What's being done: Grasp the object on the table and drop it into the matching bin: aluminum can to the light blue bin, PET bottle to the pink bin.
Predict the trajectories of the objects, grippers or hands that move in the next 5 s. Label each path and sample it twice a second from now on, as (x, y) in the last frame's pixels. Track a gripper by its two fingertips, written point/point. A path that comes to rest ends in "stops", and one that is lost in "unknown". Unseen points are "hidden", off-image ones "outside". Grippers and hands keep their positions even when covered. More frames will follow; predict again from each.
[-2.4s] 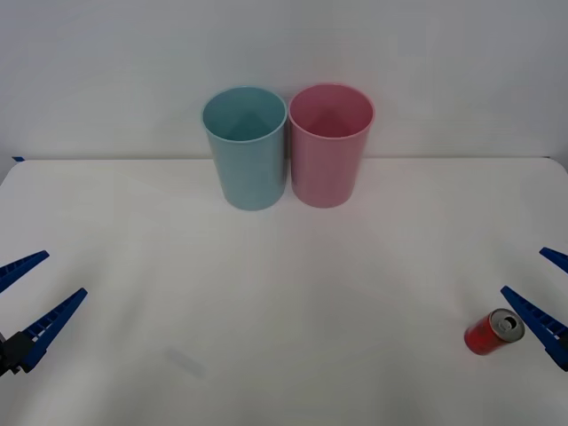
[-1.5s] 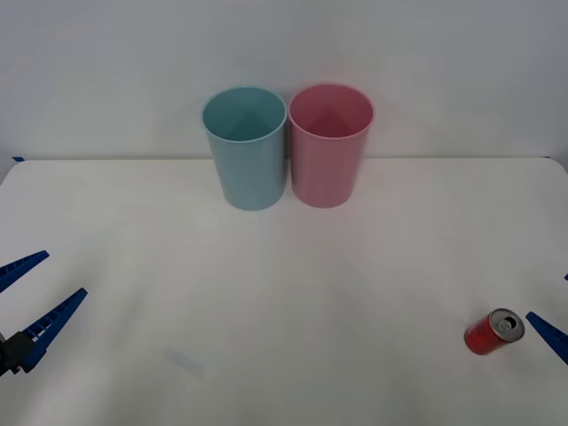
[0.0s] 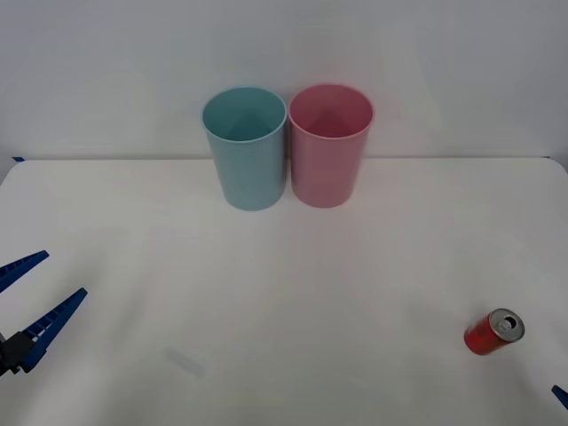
red aluminum can: (494, 332) (494, 332) (494, 332) (494, 332) (494, 332) (494, 332) (492, 331) (493, 324) (499, 313) (504, 300) (500, 263)
robot's right gripper: (560, 386)/outside (540, 385)/outside (512, 373)/(546, 341) (484, 358)/(521, 331) (464, 342)/(503, 317) (453, 334)/(492, 309) (460, 328)/(487, 312) (472, 319)/(475, 318) (479, 310)/(481, 309) (483, 291)/(485, 289) (476, 252)/(478, 250)

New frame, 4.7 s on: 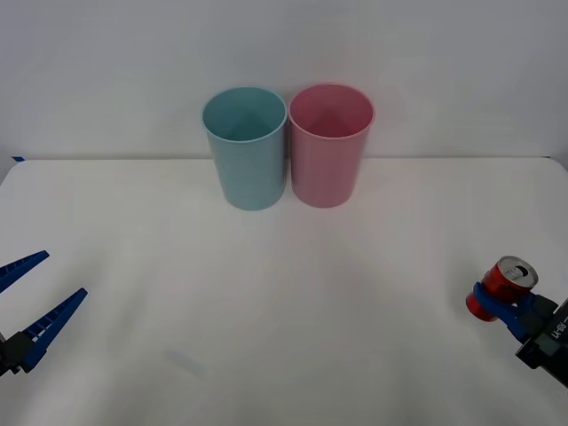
red aluminum can: (502, 288) (499, 250) (489, 209) (444, 161) (390, 115) (338, 80) (292, 58) (259, 37) (237, 28) (235, 42) hidden
robot's right gripper: (480, 279)/(483, 277) (475, 240)/(477, 238) (463, 198)/(464, 196) (420, 153)/(422, 151) (367, 108)/(370, 107) (315, 69)/(318, 68) (271, 51)/(274, 50) (242, 30)/(245, 28) (224, 25)/(228, 24) (211, 32)/(238, 22) (201, 45)/(252, 26)

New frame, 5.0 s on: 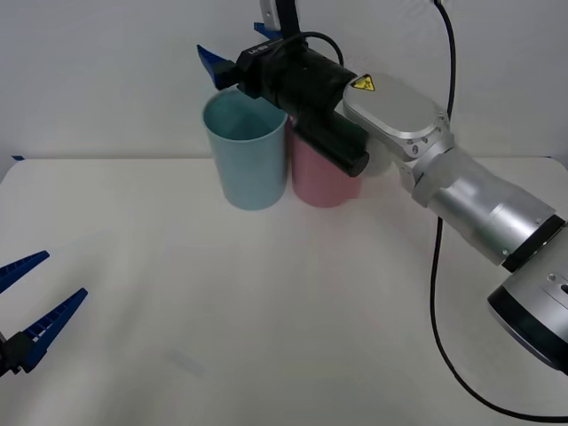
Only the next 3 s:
robot's right gripper: (201, 45)/(252, 26) (230, 81)/(278, 55) (279, 139)/(323, 104) (345, 175)/(385, 138) (404, 215)/(442, 175) (476, 261)/(518, 214) (510, 283)/(558, 241)

